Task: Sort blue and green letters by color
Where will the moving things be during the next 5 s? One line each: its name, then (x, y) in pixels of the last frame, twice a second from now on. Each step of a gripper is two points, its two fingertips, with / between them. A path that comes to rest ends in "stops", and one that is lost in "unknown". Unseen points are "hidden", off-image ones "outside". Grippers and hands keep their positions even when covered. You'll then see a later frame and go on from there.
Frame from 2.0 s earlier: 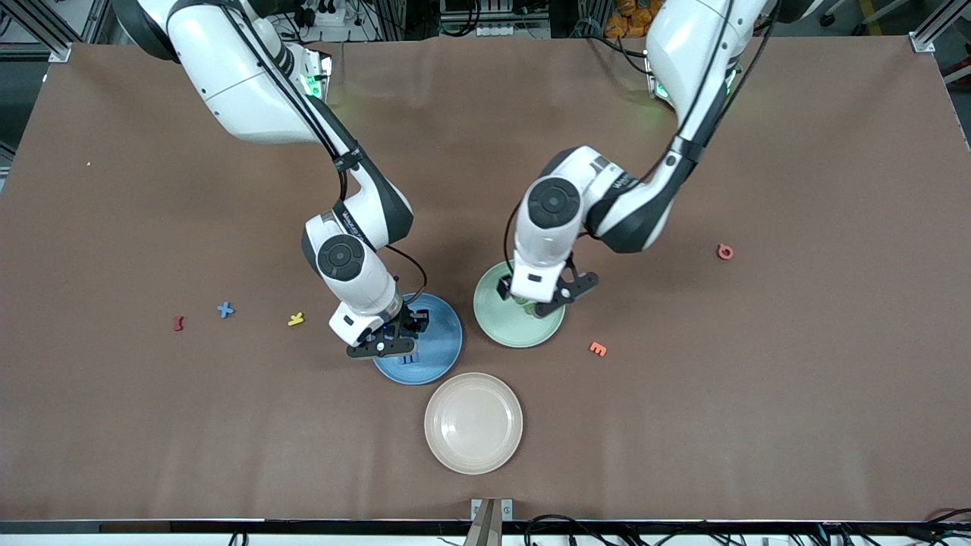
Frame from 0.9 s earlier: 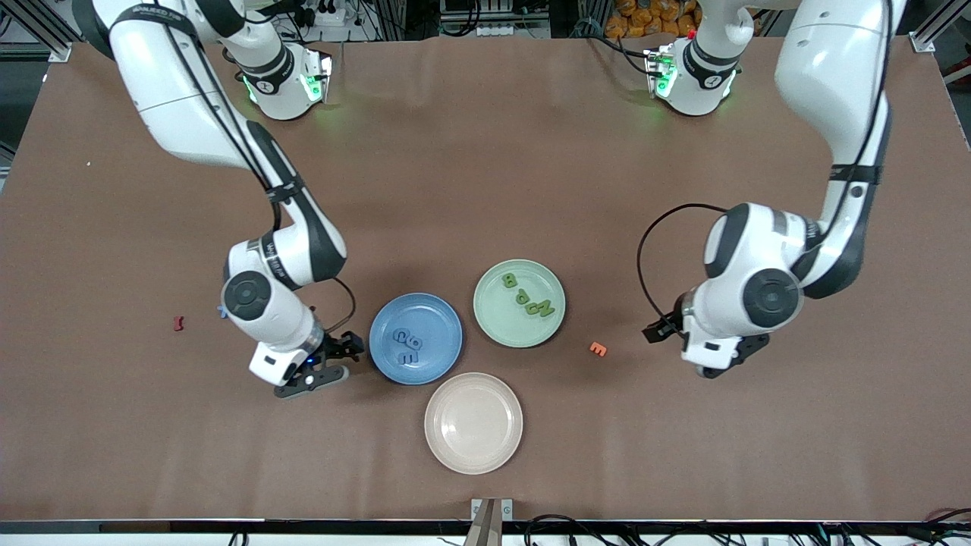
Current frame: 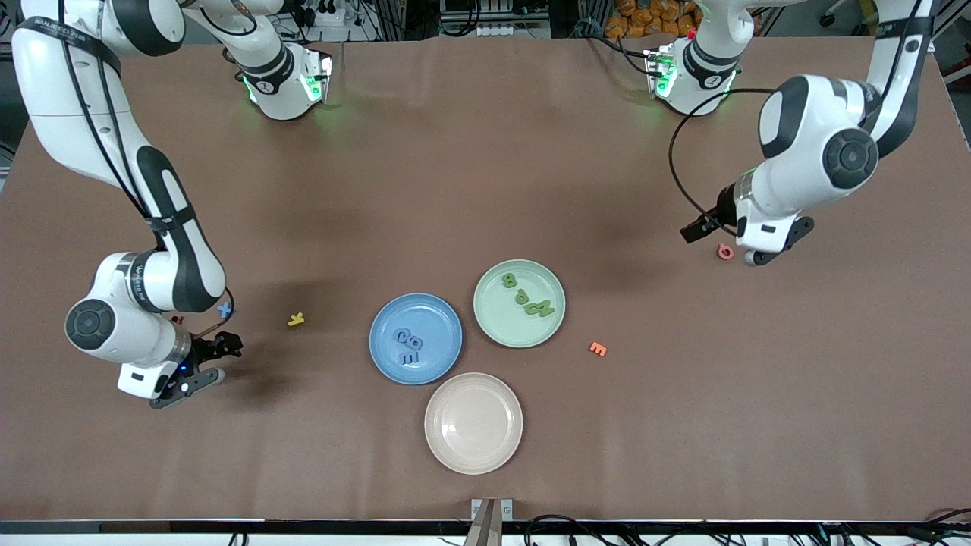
blue letter X: (226, 309) (226, 309) (226, 309) hidden hidden (237, 332) (285, 334) (338, 335) hidden hidden (393, 352)
robot's left gripper: (686, 234)/(719, 210) (705, 241)/(740, 219) (780, 249)/(823, 225) (816, 218)/(875, 202) (812, 184)/(874, 175) (801, 183)/(862, 177) (808, 187)/(870, 180) stops
robot's right gripper: (198, 372)/(237, 353) (195, 340)/(233, 322) (206, 318)/(242, 301) (217, 314)/(241, 303) (224, 312)/(235, 307) (223, 321)/(235, 316) (277, 333)/(289, 330) (365, 335)/(377, 333) (394, 344)/(407, 342) (361, 354)/(401, 351) (260, 377)/(303, 374)

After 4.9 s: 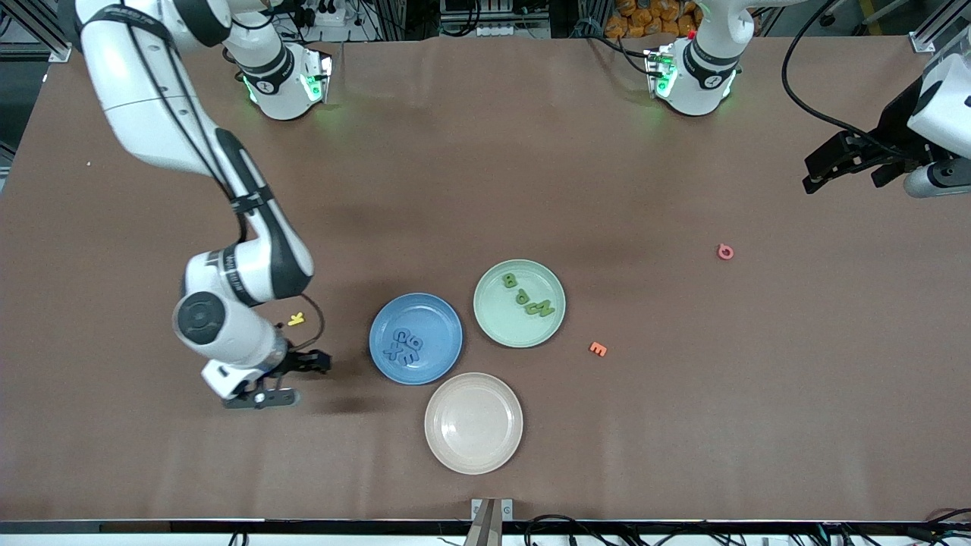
robot's right gripper: (280, 373)/(322, 370) (203, 382)/(248, 380) (147, 375)/(195, 374) (89, 315)/(147, 317) (53, 243)/(116, 245) (45, 216)/(111, 218) (67, 236)/(128, 240) (61, 242)/(123, 246) (72, 228)/(133, 232) (71, 222)/(133, 226) (72, 220)/(133, 225)

